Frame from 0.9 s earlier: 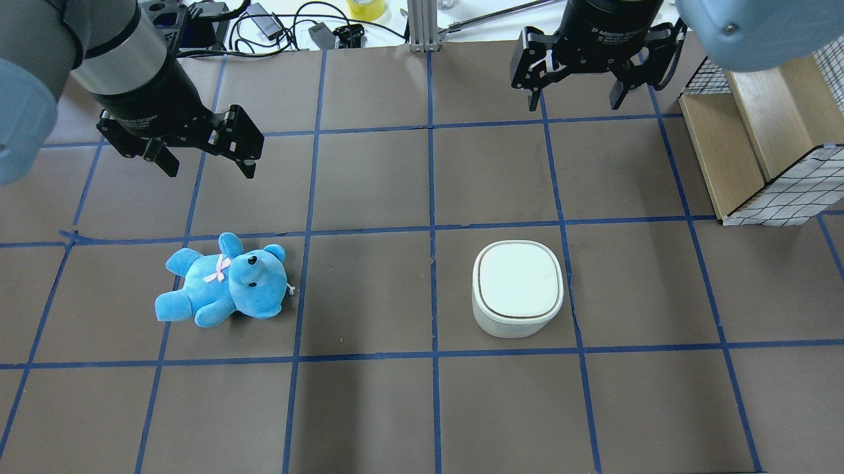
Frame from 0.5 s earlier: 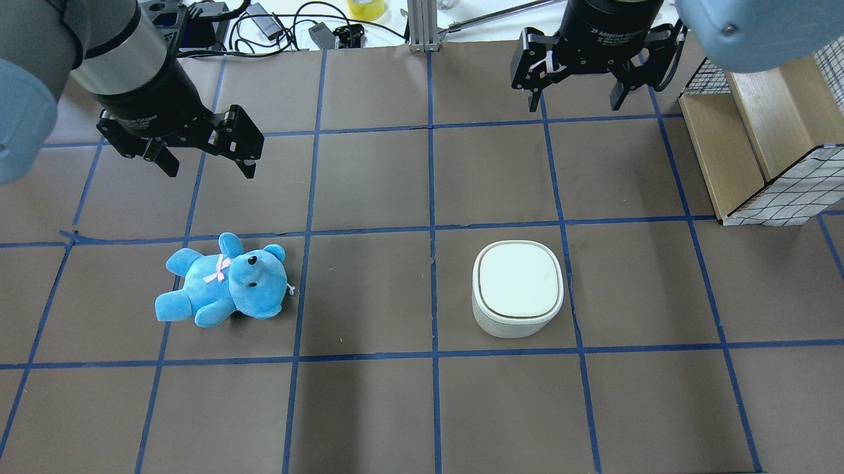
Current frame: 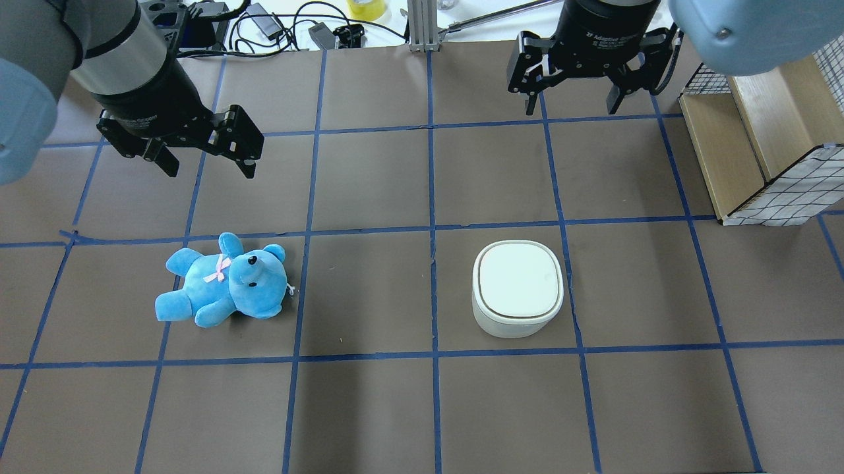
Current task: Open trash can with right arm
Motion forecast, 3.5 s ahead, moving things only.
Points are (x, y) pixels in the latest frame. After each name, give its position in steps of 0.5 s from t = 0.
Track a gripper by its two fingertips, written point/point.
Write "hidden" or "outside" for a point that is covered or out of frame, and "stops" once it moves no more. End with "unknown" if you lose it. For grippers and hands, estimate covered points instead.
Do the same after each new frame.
robot's right gripper: (532, 109)/(607, 109) (532, 111)/(605, 111) (539, 160)/(576, 161) (544, 234)/(544, 234) (541, 266)/(541, 266) (540, 277)/(540, 277) (534, 248)/(547, 249) (516, 173)/(578, 176)

